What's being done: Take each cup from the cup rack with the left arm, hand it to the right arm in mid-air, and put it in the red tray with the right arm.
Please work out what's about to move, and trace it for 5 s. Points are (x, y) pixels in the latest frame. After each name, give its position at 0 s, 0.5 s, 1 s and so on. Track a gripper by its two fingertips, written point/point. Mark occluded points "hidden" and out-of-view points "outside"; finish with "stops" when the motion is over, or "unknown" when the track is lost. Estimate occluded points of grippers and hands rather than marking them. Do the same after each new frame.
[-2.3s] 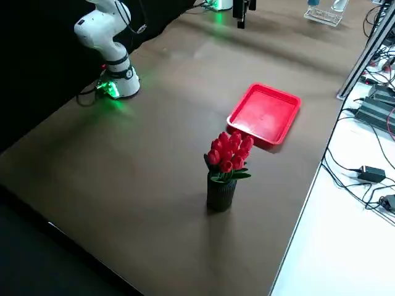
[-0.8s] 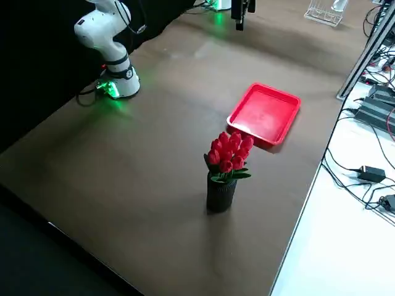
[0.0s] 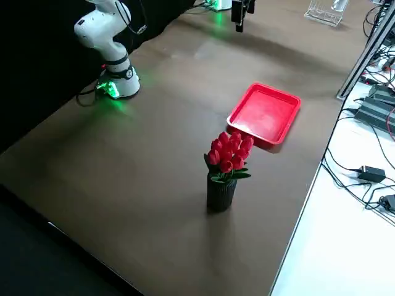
blue cup: hidden hidden hidden hidden hidden hidden hidden hidden hidden (271, 74) (267, 90)
robot's right gripper: (240, 31)/(250, 14) (245, 32)/(255, 11) (267, 10)/outside outside outside outside outside outside outside (278, 60)/(280, 59) (263, 96)/(264, 94)

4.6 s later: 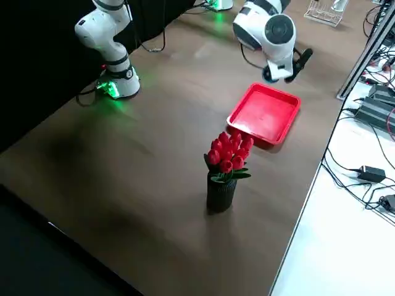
blue cup: (271, 74) (266, 93) (261, 113) (258, 125) (259, 122) (260, 120) stops
robot's left gripper: outside outside outside outside outside (332, 1)/outside (333, 1)/outside (335, 2)/outside (337, 3)/outside (337, 6)/(351, 2) (336, 6)/(351, 2)
robot's right gripper: (274, 70)/(275, 69) (261, 102)/(262, 101) (260, 120)/(261, 119) (261, 120)/(262, 118) (263, 113)/(264, 112) (261, 116)/(263, 113) (256, 117)/(264, 106) (261, 112)/(270, 97) (263, 105)/(271, 91) (253, 90)/(263, 75) (231, 70)/(245, 54)

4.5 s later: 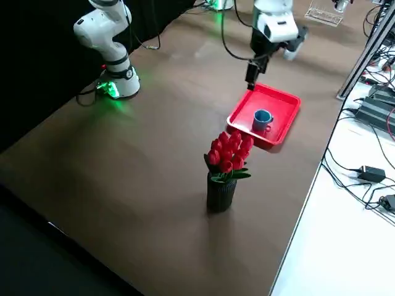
robot's left gripper: (336, 6)/(351, 2) (336, 6)/(351, 2) (337, 6)/(350, 2) (340, 4)/outside outside outside outside outside outside outside outside/(298, 0)
robot's right gripper: (251, 88)/(261, 73) (230, 69)/(244, 53) (230, 60)/(245, 45) (232, 60)/(246, 45) (232, 60)/(246, 45) (232, 60)/(246, 45) (231, 62)/(244, 47) (245, 47)/(258, 26) (266, 12)/outside outside outside

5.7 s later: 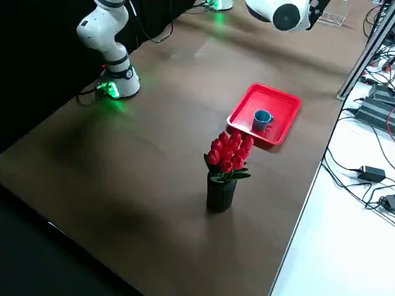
white cup: hidden hidden hidden hidden hidden hidden (276, 78) (272, 95) (271, 100) stops
robot's right gripper: outside outside outside outside (289, 2)/outside (281, 42)/(282, 40) (274, 78)/(275, 77) (272, 93)/(273, 91) (271, 95)/(272, 94) (270, 99)/(275, 89) (272, 99)/(280, 83)

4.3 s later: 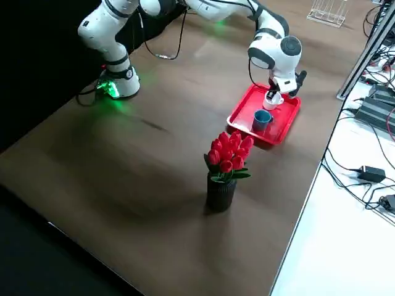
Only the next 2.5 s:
robot's right gripper: (270, 98)/(274, 91) (270, 100)/(278, 85) (268, 97)/(275, 82) (260, 74)/(271, 56) (239, 56)/(252, 41) (226, 39)/(239, 25)

